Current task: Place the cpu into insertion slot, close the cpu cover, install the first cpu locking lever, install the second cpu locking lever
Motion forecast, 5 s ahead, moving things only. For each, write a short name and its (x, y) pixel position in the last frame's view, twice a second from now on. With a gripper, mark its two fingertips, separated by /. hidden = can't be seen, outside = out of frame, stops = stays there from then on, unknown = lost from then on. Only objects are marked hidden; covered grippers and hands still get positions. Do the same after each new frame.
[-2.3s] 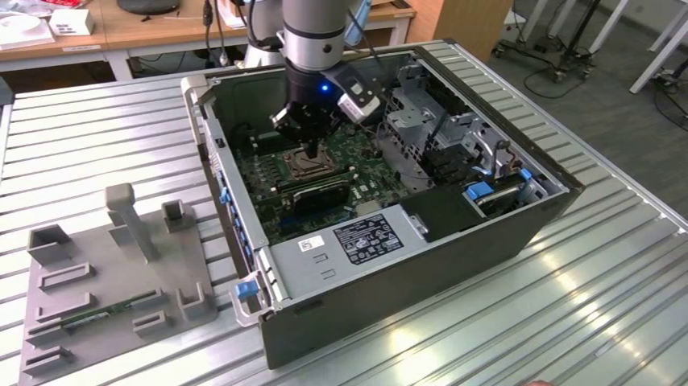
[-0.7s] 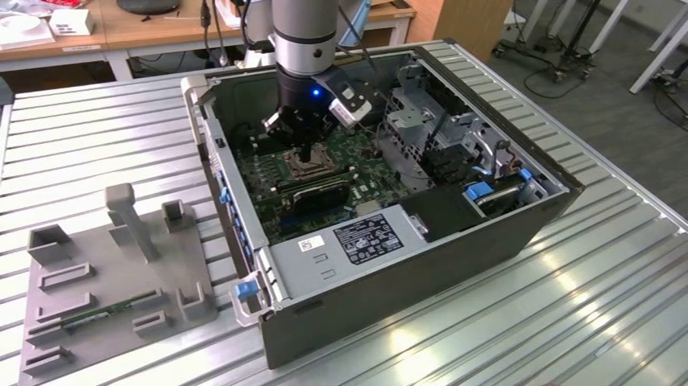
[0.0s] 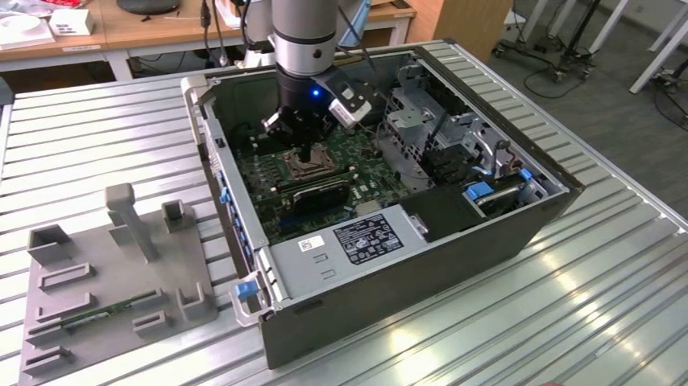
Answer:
gripper: (306, 160)/(306, 161) (306, 162)/(305, 162) (305, 165)/(305, 165) (305, 168)/(305, 168) (304, 171)/(303, 171) (302, 174)/(301, 174) (301, 176)/(300, 176) stops

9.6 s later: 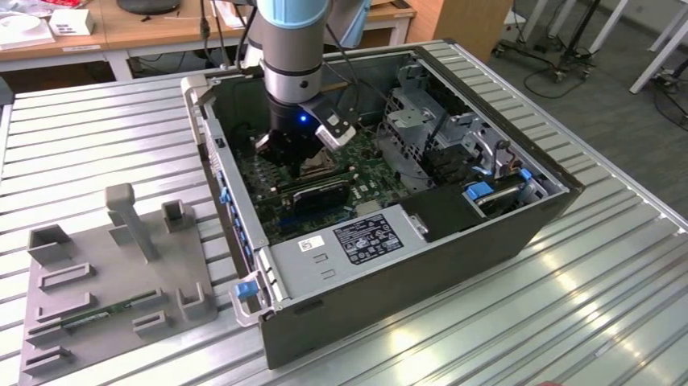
gripper: (296, 177)/(296, 177) (296, 173)/(296, 173) (296, 166)/(296, 167) (296, 162)/(296, 162) (296, 156)/(296, 156) (297, 152)/(297, 152) (302, 150)/(302, 150) (307, 149)/(307, 149) (308, 154)/(308, 154) (308, 157)/(308, 157) (307, 161)/(306, 161)

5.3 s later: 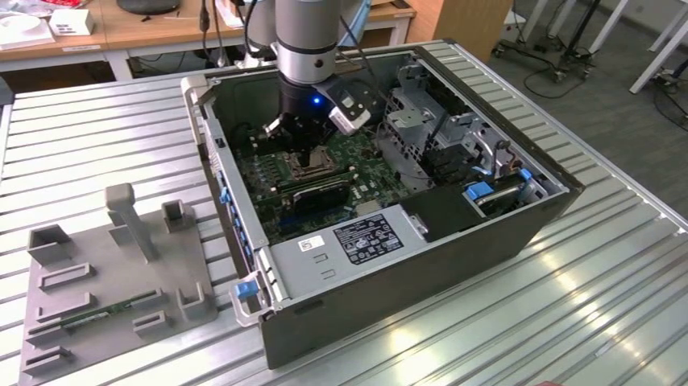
gripper: (306, 164)/(305, 164) (304, 168)/(304, 168) (302, 172)/(302, 172) (299, 176)/(299, 176) stops

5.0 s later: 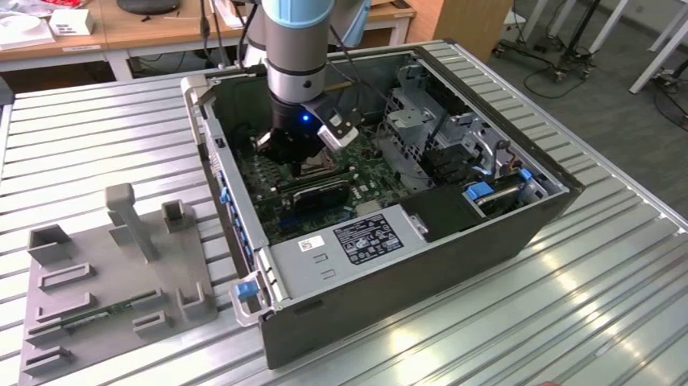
gripper: (297, 176)/(297, 176) (297, 172)/(297, 172) (297, 166)/(297, 166) (297, 159)/(297, 159) (297, 152)/(297, 152) (299, 150)/(298, 150) (301, 150)/(301, 150) (303, 150)/(303, 150) (304, 150)/(304, 150) (308, 150)/(308, 150) (309, 154)/(308, 154)

